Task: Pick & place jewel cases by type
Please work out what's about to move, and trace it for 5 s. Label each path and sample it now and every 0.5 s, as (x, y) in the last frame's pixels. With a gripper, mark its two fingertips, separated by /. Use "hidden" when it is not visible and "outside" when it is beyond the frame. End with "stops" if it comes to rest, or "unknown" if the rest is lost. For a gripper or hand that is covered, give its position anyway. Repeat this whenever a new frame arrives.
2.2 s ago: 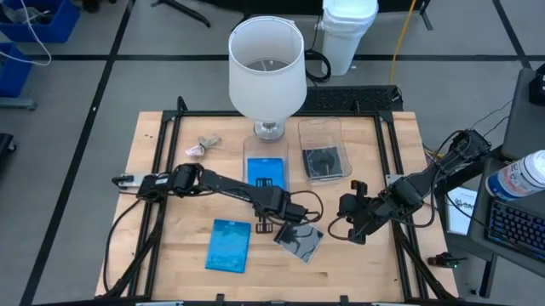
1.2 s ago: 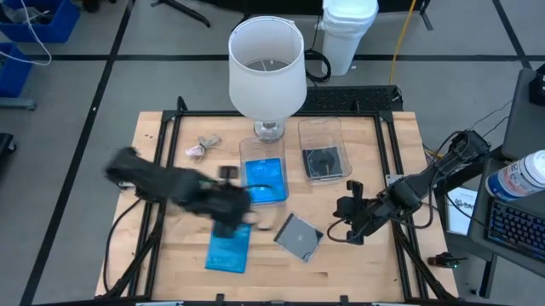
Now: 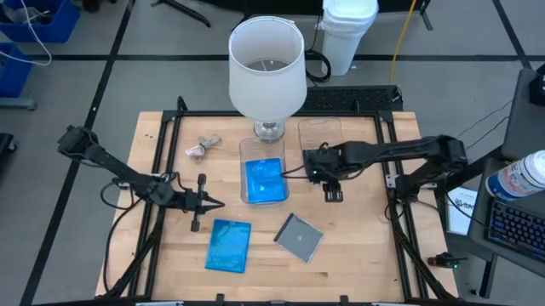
robot's left gripper: (226, 205)/(226, 207) (226, 206)/(226, 207) (226, 206)/(226, 207) (226, 206)/(226, 208) (225, 211)/(225, 212) (226, 208)/(226, 209) (226, 203)/(226, 204) (226, 207)/(226, 208) (237, 228)/(237, 229) (268, 259)/(267, 260) (278, 239)/(278, 240)
robot's right gripper: (325, 185)/(324, 174) (328, 181)/(328, 172) (327, 183)/(327, 183) (323, 190)/(324, 189) (319, 192)/(320, 181) (312, 201)/(313, 198) (314, 230)/(314, 229) (312, 218)/(312, 218) (305, 223)/(305, 223) (304, 241)/(304, 241) (308, 233)/(308, 233)

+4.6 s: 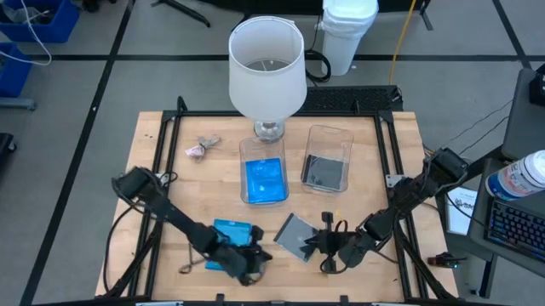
dark gray CD jewel case: (299, 237) (299, 237) (299, 238) (298, 239) (299, 244) (300, 252) stops
robot's left gripper: (273, 257)/(273, 258) (277, 239)/(277, 240) (273, 237)/(273, 238) (271, 241)/(271, 242) (269, 245)/(269, 246) (272, 255)/(272, 256) (272, 260)/(272, 261) (273, 259)/(272, 260) (276, 253)/(275, 254) (274, 260)/(274, 261) (272, 262)/(269, 267)
robot's right gripper: (304, 242)/(304, 242) (308, 231)/(308, 231) (307, 218)/(307, 218) (300, 215)/(300, 215) (297, 224)/(297, 224) (297, 228)/(297, 228) (297, 227)/(297, 227) (297, 229)/(297, 229) (297, 229)/(297, 229) (301, 228)/(301, 228) (317, 232)/(317, 232)

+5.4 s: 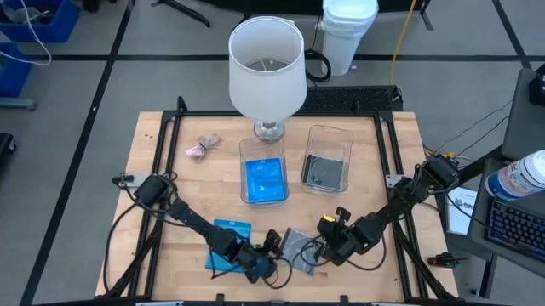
robot's left gripper: (280, 254)/(273, 264) (284, 250)/(278, 259) (290, 247)/(284, 255) (294, 248)/(288, 256) (295, 248)/(289, 257) (291, 252)/(283, 259) (293, 251)/(286, 258) (294, 250)/(287, 255) stops
robot's right gripper: (322, 229)/(322, 229) (315, 239)/(315, 239) (315, 241)/(315, 241) (314, 242)/(314, 242) (313, 242)/(313, 242) (312, 243)/(312, 243) (312, 244)/(312, 244) (312, 244)/(312, 244) (313, 245)/(313, 244) (314, 244)/(314, 236) (312, 256)/(310, 248)

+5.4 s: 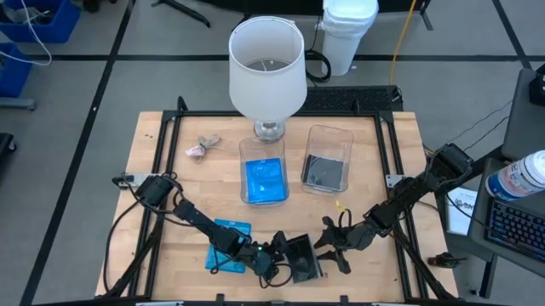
dark gray CD jewel case: (302, 258) (302, 261) (301, 251) (301, 247) (300, 246) (298, 245) (298, 245) (300, 247) (305, 253) (301, 261) (301, 266)
robot's left gripper: (295, 247)/(288, 254) (298, 240)/(292, 248) (299, 238)/(294, 246) (301, 232)/(298, 242) (301, 230)/(299, 238) (302, 231)/(299, 236) (301, 229)/(299, 234) (299, 228)/(297, 234) (302, 234)/(299, 240) (303, 238)/(300, 244) (302, 250)/(296, 252)
robot's right gripper: (313, 258)/(310, 249) (316, 265)/(312, 256) (308, 252)/(306, 241) (307, 250)/(305, 240) (305, 247)/(303, 238) (302, 244)/(301, 234) (301, 244)/(298, 234) (300, 244)/(298, 235) (311, 245)/(311, 238) (315, 252)/(316, 251) (310, 252)/(310, 251)

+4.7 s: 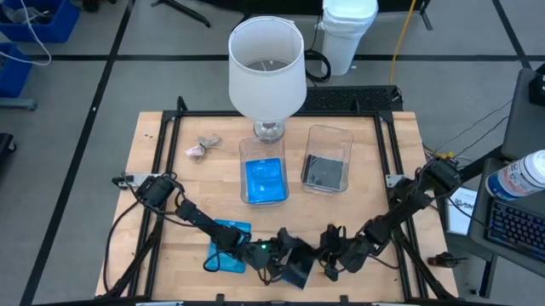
dark gray CD jewel case: (299, 263) (302, 267) (304, 268) (309, 258) (322, 236) (326, 225) stops
robot's left gripper: (304, 243)/(299, 248) (301, 254)/(295, 255) (297, 256)/(296, 256) (300, 245)/(299, 246) (308, 228)/(308, 229) (309, 217)/(309, 218) (310, 215)/(310, 216) (312, 217)/(312, 218) (313, 220)/(313, 222) (304, 215)/(303, 219) (277, 225)/(278, 228)
robot's right gripper: (311, 252)/(311, 251) (309, 253)/(309, 252) (309, 255)/(309, 253) (312, 248)/(312, 246) (334, 267)/(332, 248) (327, 279)/(326, 262) (333, 248)/(336, 234) (329, 233)/(331, 221) (331, 228)/(331, 228) stops

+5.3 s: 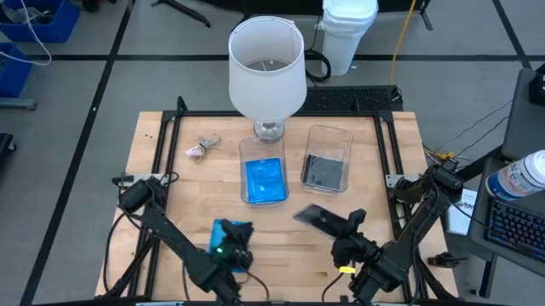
dark gray CD jewel case: (324, 223) (332, 165) (352, 132) (324, 147) (325, 156) (325, 162) (325, 166) (324, 170) (326, 172) stops
robot's left gripper: (254, 222)/(255, 227) (235, 216)/(236, 217) (228, 199)/(229, 201) (217, 188)/(218, 189) (216, 189)/(216, 189) (215, 188)/(216, 190) (215, 188)/(216, 190) (215, 189)/(216, 190) (215, 188)/(216, 190) (215, 188)/(217, 190) (217, 184)/(218, 186)
robot's right gripper: (328, 222)/(328, 221) (340, 167)/(340, 167) (356, 132)/(356, 132) (328, 143)/(328, 143) (327, 152)/(327, 152) (330, 162)/(331, 162) (325, 167)/(327, 168) (325, 167)/(331, 169) (330, 168)/(338, 168) (335, 175)/(345, 174) (336, 158)/(345, 154)

